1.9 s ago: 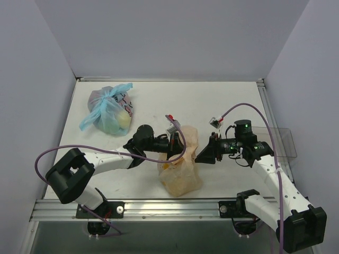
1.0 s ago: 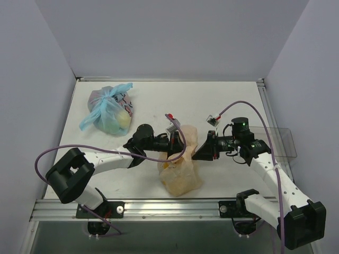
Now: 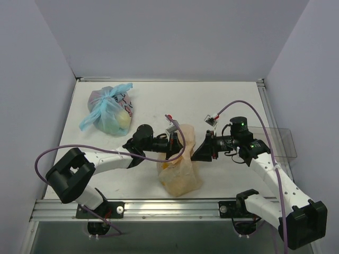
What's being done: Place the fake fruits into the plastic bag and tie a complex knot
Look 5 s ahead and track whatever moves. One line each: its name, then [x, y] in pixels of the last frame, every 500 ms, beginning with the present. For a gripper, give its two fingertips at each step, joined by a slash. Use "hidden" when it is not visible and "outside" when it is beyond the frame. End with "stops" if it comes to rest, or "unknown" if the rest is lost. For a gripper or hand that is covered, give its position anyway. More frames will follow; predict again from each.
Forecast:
robot's left gripper: [193, 158]/[193, 158] [193, 158]/[193, 158] [193, 156]/[193, 156] [194, 156]/[194, 156] [195, 156]/[195, 156] [193, 153]/[193, 155] [167, 144]/[170, 152] [168, 158]/[168, 173] [175, 159]/[176, 169] [165, 151]/[165, 151] [150, 151]/[150, 152]
robot's right gripper: [191, 159]/[191, 157] [191, 160]/[193, 155] [198, 158]/[200, 154] [198, 153]/[200, 151] [194, 154]/[195, 152] [194, 153]/[194, 153] [196, 154]/[196, 154] [196, 156]/[196, 156] [195, 156]/[195, 156] [200, 156]/[200, 156] [209, 155]/[209, 155]

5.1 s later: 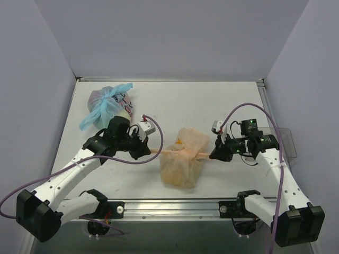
orange plastic bag with fake fruits: [183, 159] [183, 160] [183, 160] [184, 159] [184, 157] [184, 154] [184, 147] [184, 140] [175, 123] [160, 113] [156, 119]
robot's left gripper: [149, 152]/[149, 152] [147, 140]/[154, 156] [154, 137]/[156, 157] [163, 146]/[160, 162] [164, 145]/[162, 152] [161, 141]/[161, 141] [162, 133]/[162, 133] [153, 133]/[153, 133] [147, 123]/[147, 123] [126, 109]/[126, 109] [115, 111]/[131, 113]
robot's right gripper: [210, 156]/[210, 156] [212, 163]/[217, 150] [211, 168]/[216, 150] [207, 165]/[211, 152] [208, 156]/[208, 155] [209, 151]/[209, 151] [212, 139]/[212, 139] [216, 138]/[216, 138] [211, 125]/[212, 125] [187, 112]/[188, 112] [181, 115]/[196, 113]

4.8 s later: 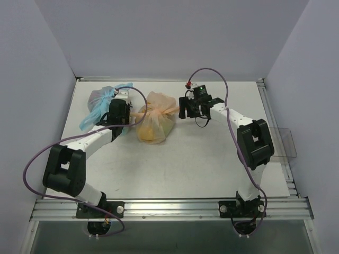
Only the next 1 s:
robot's left gripper: [118, 116]/[125, 117] [120, 112]/[137, 118] [120, 135]/[136, 142]
robot's right gripper: [180, 116]/[190, 115] [198, 110]/[214, 105] [208, 150]/[223, 145]

